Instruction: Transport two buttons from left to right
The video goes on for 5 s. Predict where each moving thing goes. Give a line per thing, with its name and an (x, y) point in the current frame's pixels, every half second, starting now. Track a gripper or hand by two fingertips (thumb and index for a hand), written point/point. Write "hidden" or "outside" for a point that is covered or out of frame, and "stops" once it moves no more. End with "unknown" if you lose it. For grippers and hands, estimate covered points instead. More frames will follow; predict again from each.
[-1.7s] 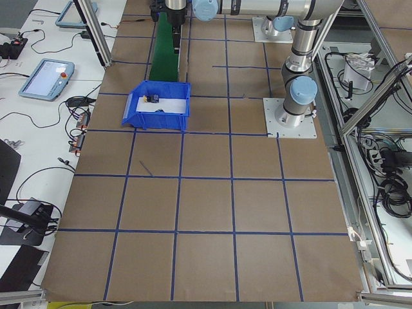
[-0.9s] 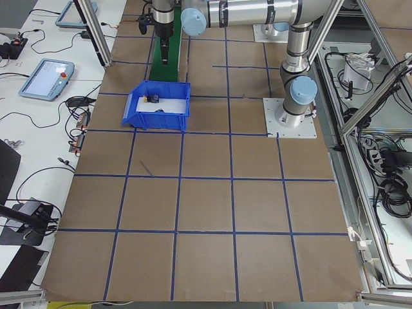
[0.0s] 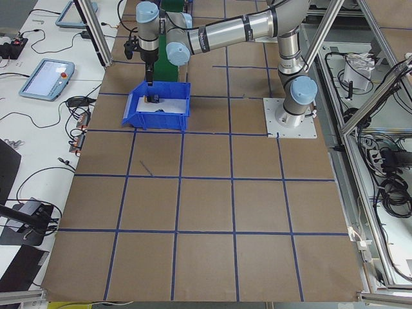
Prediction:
red-capped push button: (158, 112) (158, 112) (158, 112) (158, 112) (158, 112) (158, 112) (158, 112) (158, 112) (158, 112) (158, 112) (152, 101)
human hand: outside (24, 21)/(28, 19) (18, 29)/(23, 28) (15, 34)/(19, 34) (16, 33)/(20, 33) (16, 33)/(20, 32) outside outside outside (15, 35)/(19, 35) (16, 34)/(20, 33)
robot's left gripper: (150, 87)/(151, 74) (151, 94)/(150, 80) (153, 96)/(149, 83) (159, 101)/(154, 91) (162, 107)/(157, 98) (163, 110)/(158, 101) (164, 113)/(160, 104) (165, 114)/(160, 106) (166, 116)/(162, 108) (166, 116)/(163, 110) (161, 109)/(158, 105)

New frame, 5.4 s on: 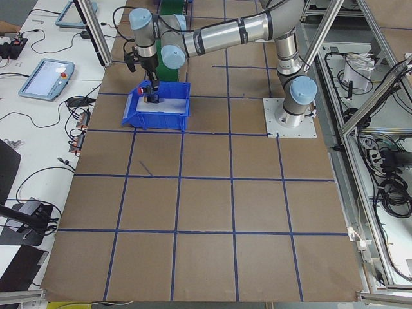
red-capped push button: (146, 91) (149, 76) (152, 62) (156, 56) (160, 61) (162, 66) hidden hidden hidden hidden hidden
robot's left gripper: (155, 85)/(153, 81) (156, 56)/(154, 52) (161, 53)/(159, 49) (163, 58)/(162, 54) (167, 61)/(166, 57) (168, 63)/(166, 58) (162, 65)/(158, 55) (148, 83)/(146, 70) (146, 92)/(146, 79) (145, 92)/(144, 78) (144, 91)/(142, 76)

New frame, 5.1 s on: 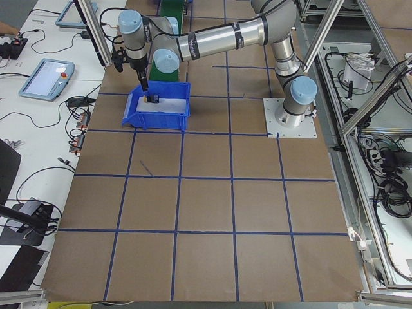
robot's left gripper: (145, 90)/(140, 76) (149, 88)/(139, 75) (176, 81)/(161, 77) (189, 78)/(175, 77) (175, 83)/(158, 83) (166, 86)/(148, 88) (166, 88)/(148, 92) (164, 89)/(147, 94) (157, 93)/(140, 95) stops
robot's right gripper: outside outside outside (187, 3)/outside (176, 29)/(175, 20) (168, 40)/(169, 32) (166, 47)/(167, 39) (167, 50)/(168, 42) (168, 49)/(168, 45) (166, 36)/(166, 33) (174, 3)/(174, 0)

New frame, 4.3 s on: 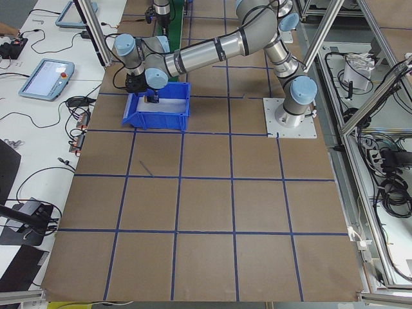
yellow-capped push button: (151, 98) (151, 98) (151, 98) (151, 98) (151, 98) (151, 98) (151, 98) (151, 98) (150, 98) (148, 97) (147, 84)
robot's right gripper: (167, 44)/(167, 41) (170, 18)/(170, 15) outside outside outside outside outside outside outside stops

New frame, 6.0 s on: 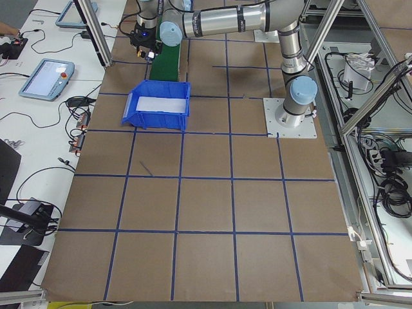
yellow-capped push button: (146, 54) (151, 58) (157, 61) (159, 64) (161, 66) (161, 65) (162, 63) (162, 62) (162, 60) (162, 58) (163, 56)
robot's left gripper: (153, 59)/(138, 54) (158, 58)/(145, 53) (163, 63)/(150, 59) (167, 64)/(153, 60) (165, 61)/(150, 56) (153, 69)/(137, 61) (157, 87)/(143, 76) (160, 87)/(146, 76) (160, 87)/(146, 76) (161, 86)/(147, 76) (166, 87)/(152, 77)
robot's right gripper: outside outside outside outside outside outside (174, 3)/outside (172, 10)/(172, 1) stops

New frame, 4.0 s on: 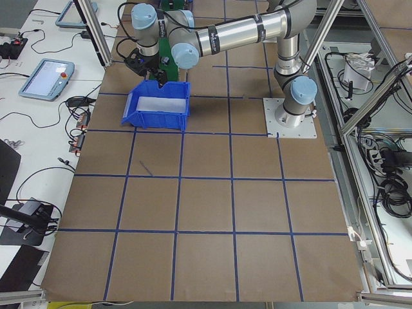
yellow-capped push button: (162, 60) (162, 58) (163, 56) (163, 54) (163, 52) (163, 50) (164, 49) (164, 47) (164, 46) hidden hidden
human hand: (15, 35)/(20, 35) (14, 32)/(20, 31) (13, 29)/(20, 28) (13, 27)/(19, 26) (15, 31)/(20, 31) (15, 32)/(20, 32) stops
robot's left gripper: (160, 87)/(146, 76) (161, 86)/(147, 76) (166, 87)/(152, 77) (162, 88)/(150, 76) (156, 77)/(148, 64) (156, 64)/(152, 50) (171, 60)/(167, 46) (182, 59)/(177, 46) (185, 56)/(180, 43) (186, 54)/(181, 41) (185, 59)/(181, 47)
robot's right gripper: (171, 9)/(172, 1) (172, 9)/(172, 1) (172, 9)/(172, 1) (172, 10)/(172, 2) (166, 18)/(169, 10) (163, 31)/(169, 23) (166, 40)/(173, 32) (167, 45)/(173, 37) (164, 51)/(169, 43) (165, 49)/(167, 46) (164, 30)/(165, 26)

